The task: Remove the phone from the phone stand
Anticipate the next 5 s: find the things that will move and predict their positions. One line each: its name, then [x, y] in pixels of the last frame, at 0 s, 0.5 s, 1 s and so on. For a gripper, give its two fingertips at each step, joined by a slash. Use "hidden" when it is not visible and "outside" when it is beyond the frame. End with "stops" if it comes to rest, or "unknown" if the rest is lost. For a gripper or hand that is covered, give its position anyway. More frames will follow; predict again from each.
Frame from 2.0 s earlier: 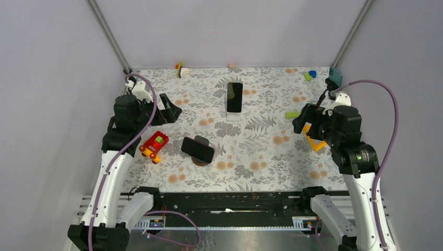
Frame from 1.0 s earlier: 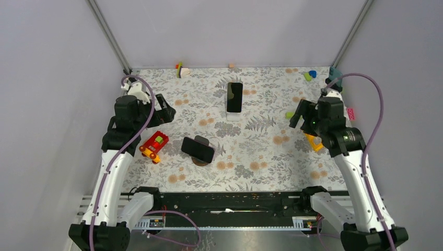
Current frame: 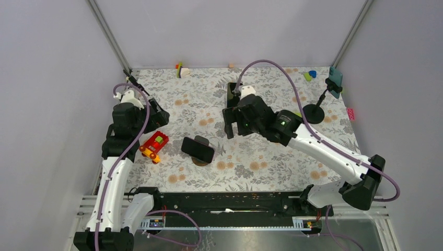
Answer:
robot's left gripper: [149, 121]/[168, 113] [147, 124]/[165, 116] [143, 127]/[162, 118] [145, 134]/[164, 124] [145, 135]/[163, 126] [140, 139]/[158, 129] stops
robot's right gripper: [225, 129]/[246, 123] [212, 144]/[230, 132] [203, 157]/[219, 142] [198, 168]/[211, 150] [203, 167]/[214, 148] [205, 168]/[213, 148] [207, 167]/[214, 147] [205, 165]/[212, 146] [208, 166]/[215, 147] [210, 164]/[216, 147] [211, 163]/[217, 147]

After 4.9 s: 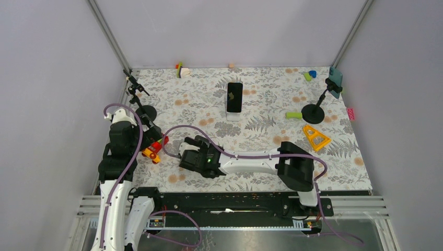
robot's left gripper: [141, 139]/[159, 128] [141, 139]/[159, 128] [140, 139]/[159, 128] [140, 139]/[159, 128] [140, 139]/[159, 128] [140, 139]/[159, 128] [146, 137]/[164, 127] [156, 134]/[173, 126] [166, 134]/[181, 126] stops

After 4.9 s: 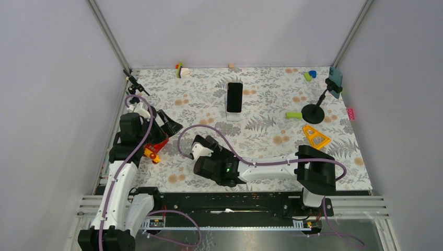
robot's left gripper: [167, 134]/[182, 125] [168, 134]/[182, 125] [168, 134]/[182, 125] [148, 130]/[163, 118] [122, 139]/[138, 122] [103, 142]/[117, 120] [114, 142]/[128, 122] [128, 133]/[143, 117] [135, 130]/[150, 116] stops
robot's right gripper: [216, 164]/[225, 149] [216, 166]/[226, 149] [210, 165]/[222, 147] [202, 157]/[217, 140] [195, 156]/[209, 139] [196, 150]/[210, 134] [223, 145]/[241, 137] [214, 138]/[224, 137] [210, 142]/[217, 141] [210, 142]/[211, 141] [205, 139]/[205, 139]

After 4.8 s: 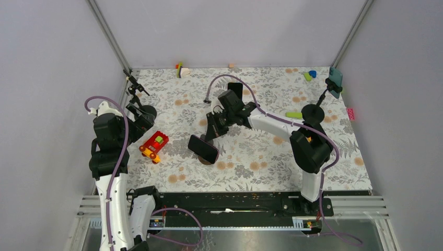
black smartphone: [203, 149] [204, 144] [203, 142] [204, 139] [205, 135] stops
grey phone stand with round wooden base: [206, 150] [206, 145] [205, 143] [206, 139] [207, 136] stops
robot's left gripper: [137, 129]/[152, 115] [139, 130]/[154, 117] [139, 130]/[154, 117] [139, 130]/[154, 117] [139, 130]/[154, 117] [139, 131]/[155, 118] [139, 131]/[155, 118] [139, 131]/[155, 119] [141, 134]/[156, 121] [142, 136]/[157, 123] [142, 138]/[158, 125]
robot's right gripper: [206, 140]/[206, 140] [205, 135]/[205, 135] [204, 133]/[204, 133] [204, 133]/[204, 133] [204, 128]/[205, 127] [201, 129]/[210, 122] [203, 121]/[213, 112] [216, 116]/[228, 104] [226, 115]/[240, 101] [233, 123]/[248, 110] [226, 132]/[239, 117]

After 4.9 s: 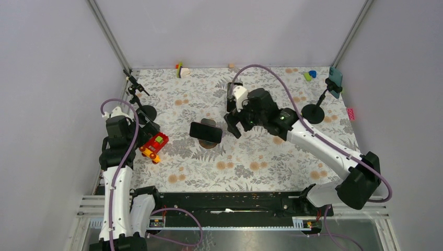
robot's right gripper: [229, 130]/[242, 115] [221, 140]/[231, 121] [216, 142]/[223, 122] [218, 146]/[223, 126] [217, 147]/[221, 127] [218, 146]/[221, 127] [218, 143]/[221, 124] [220, 143]/[223, 124] [220, 140]/[222, 125] [219, 141]/[222, 125] [219, 136]/[223, 121]

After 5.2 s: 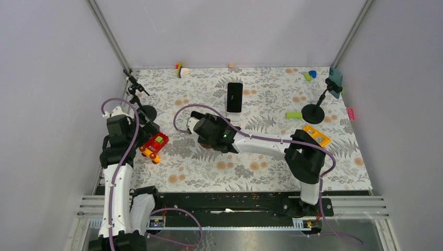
black smartphone: [206, 121] [217, 112] [249, 118] [262, 137] [264, 146] stops
robot's left gripper: [142, 138]/[158, 126] [142, 138]/[158, 126] [143, 139]/[158, 126] [144, 139]/[159, 127] [144, 139]/[159, 127] [144, 140]/[159, 127] [144, 140]/[159, 127] [144, 139]/[160, 127] [172, 131]/[192, 129] [220, 136]/[239, 141] [223, 148]/[242, 153]
robot's right gripper: [219, 134]/[224, 119] [228, 129]/[237, 115] [250, 139]/[264, 130] [261, 155]/[277, 152] [259, 161]/[274, 159] [257, 161]/[273, 160] [257, 161]/[276, 160] [260, 153]/[279, 153] [259, 142]/[279, 144] [261, 139]/[281, 141] [264, 137]/[284, 140]

